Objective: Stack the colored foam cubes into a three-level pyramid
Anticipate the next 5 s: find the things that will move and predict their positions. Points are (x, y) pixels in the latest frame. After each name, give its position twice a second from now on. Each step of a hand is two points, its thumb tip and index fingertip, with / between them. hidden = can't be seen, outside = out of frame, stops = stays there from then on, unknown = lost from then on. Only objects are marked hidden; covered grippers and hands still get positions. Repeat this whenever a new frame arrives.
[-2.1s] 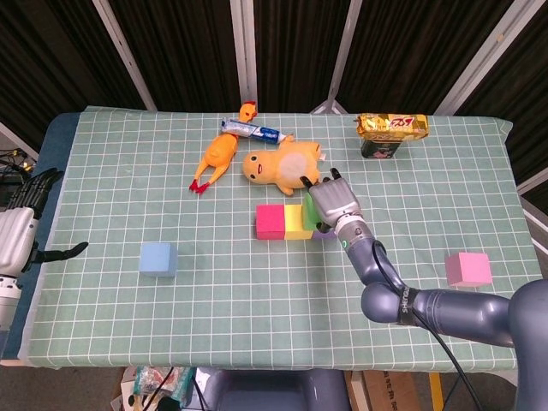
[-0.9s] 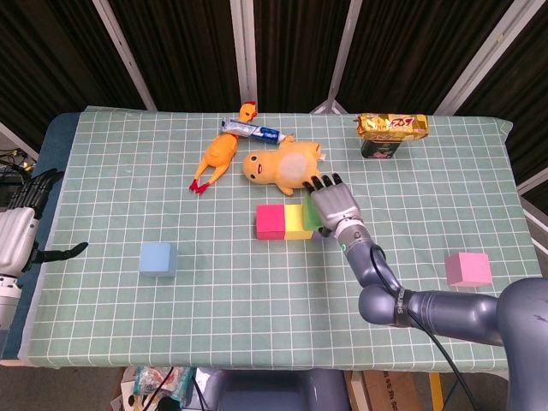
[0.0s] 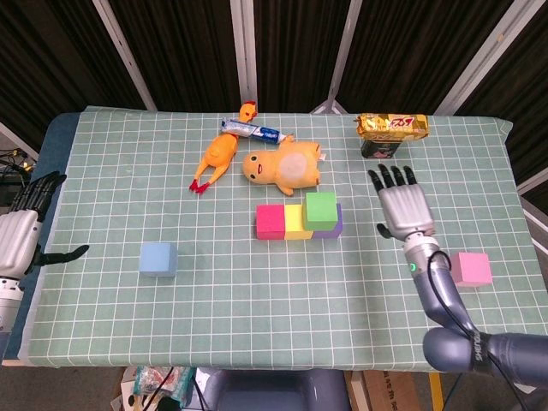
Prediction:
light blue foam cube: (158, 259) (158, 259) (158, 259) (158, 259) (158, 259) (158, 259) (158, 260) (161, 258) (182, 244) (227, 218) (262, 210)
left robot hand: (87, 247)/(65, 176) (100, 258)/(86, 191) (109, 266)/(99, 203) (133, 271)/(130, 213) (146, 275)/(146, 218) (152, 277)/(157, 221) (154, 278)/(166, 224) (157, 273)/(170, 220) (178, 259)/(190, 204) (223, 233)/(236, 177) (259, 224)/(275, 169)
right robot hand: (378, 225)/(370, 171) (457, 253)/(468, 197) (460, 258)/(475, 203) (461, 258)/(477, 203) (459, 258)/(475, 203) (457, 259)/(473, 204) (455, 260)/(472, 205) (454, 260)/(470, 205) (454, 260)/(471, 204) (457, 257)/(477, 202) (461, 255)/(481, 201)

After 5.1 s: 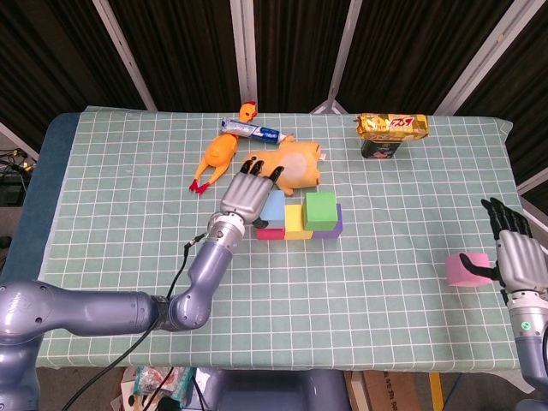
light blue foam cube: (269, 210) (278, 210) (283, 210) (285, 210) (287, 211) stops
left robot hand: (266, 223)/(282, 168) (276, 224)/(291, 169) (282, 224)/(296, 170) (283, 223)/(297, 169) (284, 224)/(298, 170) (286, 225)/(300, 171) (289, 225)/(301, 171) (288, 227)/(302, 172) (284, 230)/(299, 175) (276, 230)/(290, 175) (265, 230)/(277, 174)

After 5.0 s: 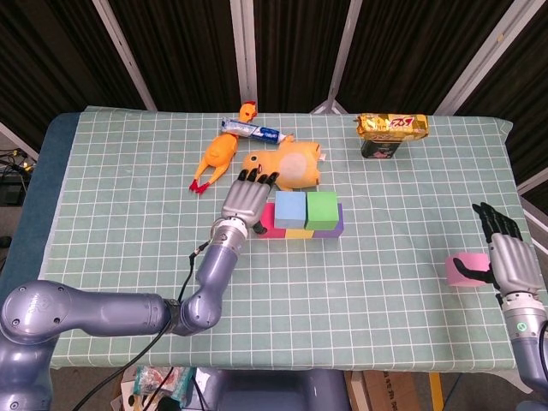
left robot hand: (265, 230)/(277, 174) (245, 234)/(255, 178) (225, 244)/(234, 189) (225, 258)/(234, 205) (233, 266)/(244, 214) (240, 270)/(251, 218) (245, 271)/(256, 220) (246, 271)/(258, 220) (233, 264)/(246, 210) (228, 259)/(239, 203) (247, 264)/(259, 209)

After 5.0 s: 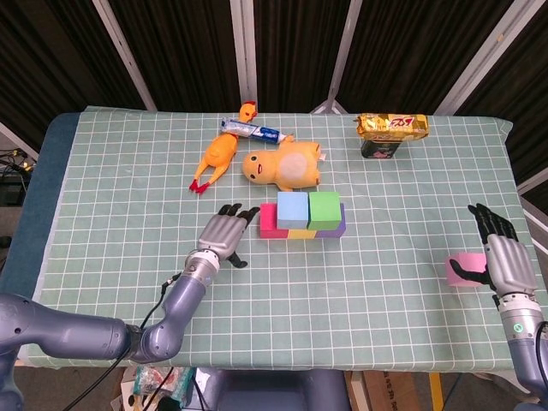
left robot hand: (247, 264)/(259, 209) (255, 265)/(268, 211) (260, 265)/(273, 211) (259, 265)/(272, 210) (260, 264)/(273, 210) (263, 264)/(275, 209) (265, 264)/(278, 209) (266, 264)/(279, 210) (267, 265)/(280, 210) (255, 263)/(268, 206) (208, 259)/(215, 197)

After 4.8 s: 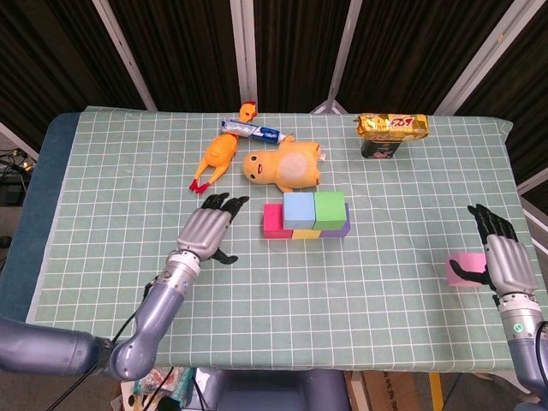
pink foam cube: (468, 270) (468, 270) (468, 270) (468, 270) (468, 270) (469, 273) (459, 262) (431, 223) (371, 197) (345, 189) (327, 190)
left robot hand: (237, 258)/(248, 198) (165, 262)/(166, 196) (118, 270)/(107, 201) (116, 270)/(104, 200) (117, 271)/(104, 200) (118, 271)/(105, 200) (115, 271)/(103, 203) (111, 271)/(99, 202) (106, 267)/(92, 197) (103, 264)/(87, 195) (102, 262)/(84, 192)
right robot hand: (451, 260)/(468, 206) (458, 264)/(474, 209) (485, 289)/(496, 235) (481, 298)/(486, 246) (469, 292)/(473, 242) (472, 289)/(476, 241) (462, 278)/(468, 228) (437, 241)/(434, 184) (381, 214)/(367, 156) (351, 205)/(342, 147) (330, 206)/(329, 149)

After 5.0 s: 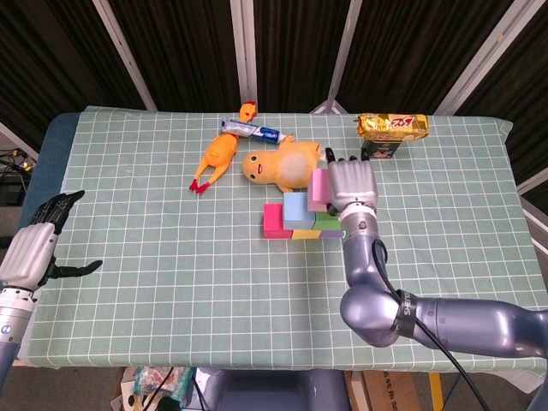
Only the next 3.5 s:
pink foam cube: (326, 190) (314, 199) (319, 198) stops
right robot hand: (329, 206)/(328, 149) (317, 215)/(312, 158) (322, 213)/(318, 158) (324, 215)/(320, 159) (325, 215)/(320, 159) (324, 215)/(319, 159) (325, 219)/(321, 166) (335, 215)/(328, 158)

